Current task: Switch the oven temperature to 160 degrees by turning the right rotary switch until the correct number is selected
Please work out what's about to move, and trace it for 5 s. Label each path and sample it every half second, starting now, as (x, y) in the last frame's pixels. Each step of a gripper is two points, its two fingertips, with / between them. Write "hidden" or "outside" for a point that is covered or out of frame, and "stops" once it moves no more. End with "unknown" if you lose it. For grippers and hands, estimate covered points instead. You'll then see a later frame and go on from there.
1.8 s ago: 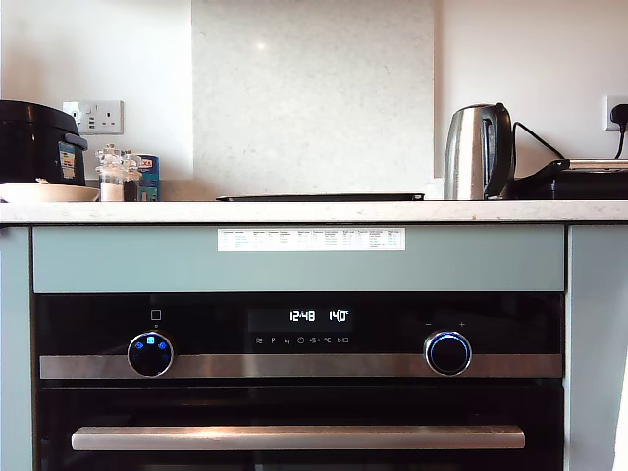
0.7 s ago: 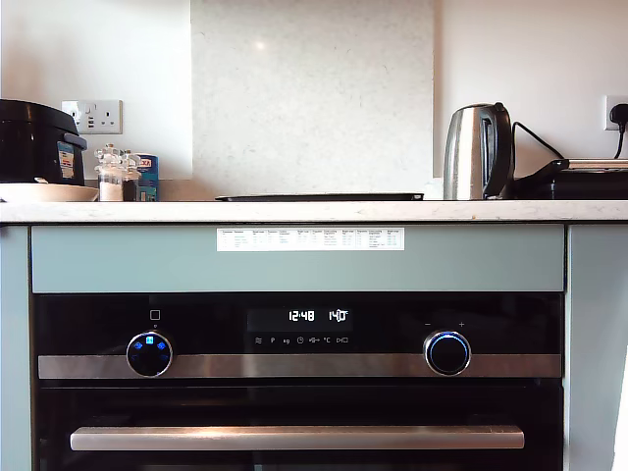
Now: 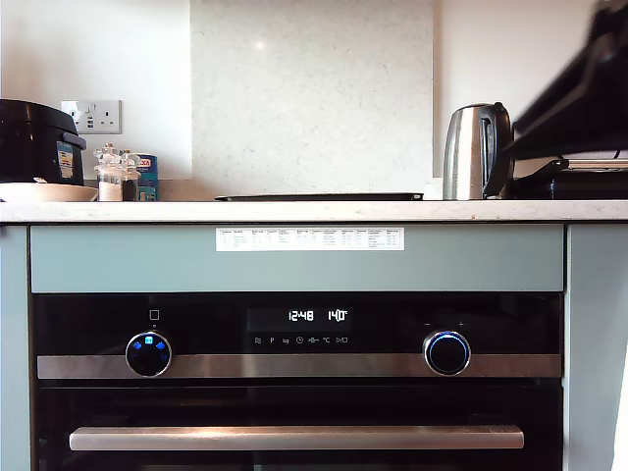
black robot gripper: (513, 126)/(502, 153) (493, 237)/(502, 298) (475, 275)/(486, 339) (458, 294)/(466, 354) (439, 310)/(444, 368) (435, 322)/(443, 385) (435, 322)/(444, 383) (433, 332)/(443, 394) (439, 332)/(452, 393) stops

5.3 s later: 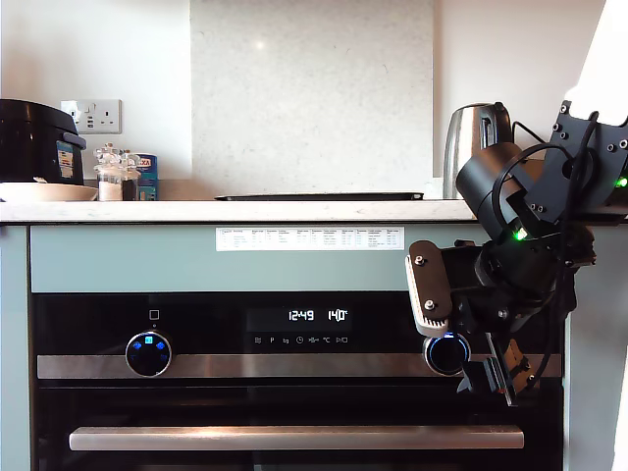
black robot gripper: (442, 331)/(457, 392) (449, 330)/(467, 392) (460, 335)/(481, 396) (465, 337)/(487, 397) (446, 329)/(463, 389) (438, 330)/(452, 390) (432, 327)/(444, 386) (434, 337)/(448, 400) (427, 335)/(440, 397) (441, 334)/(456, 394) (441, 334)/(456, 394)

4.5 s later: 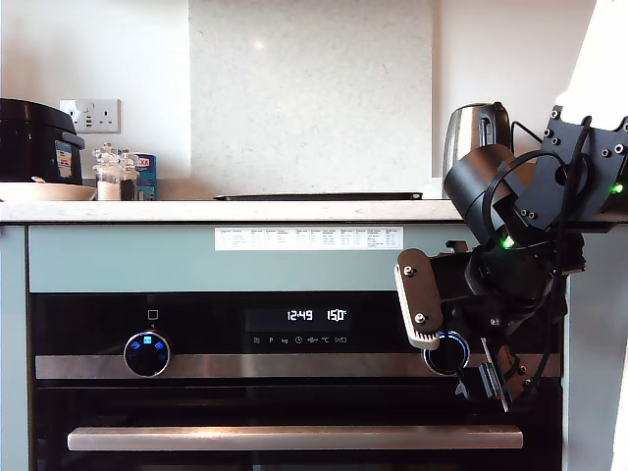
black robot gripper: (441, 334)/(456, 394) (441, 334)/(456, 394) (441, 334)/(457, 394) (442, 333)/(460, 394) (448, 335)/(468, 395) (461, 342)/(484, 402) (457, 338)/(478, 397) (451, 335)/(470, 394) (447, 334)/(464, 393) (440, 333)/(455, 393) (439, 331)/(453, 391)

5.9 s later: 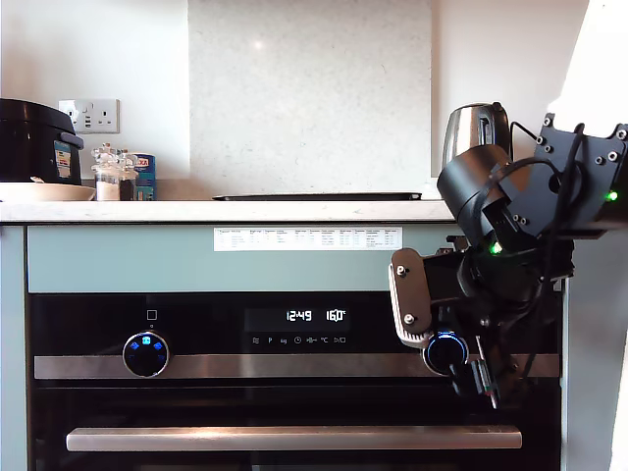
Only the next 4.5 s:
black robot gripper: (441, 328)/(453, 386) (434, 323)/(444, 381) (410, 301)/(411, 360) (408, 227)/(381, 278) (445, 126)/(382, 137) (591, 73)/(529, 71) (549, 8)/(501, 7) (551, 0)/(555, 93) outside outside

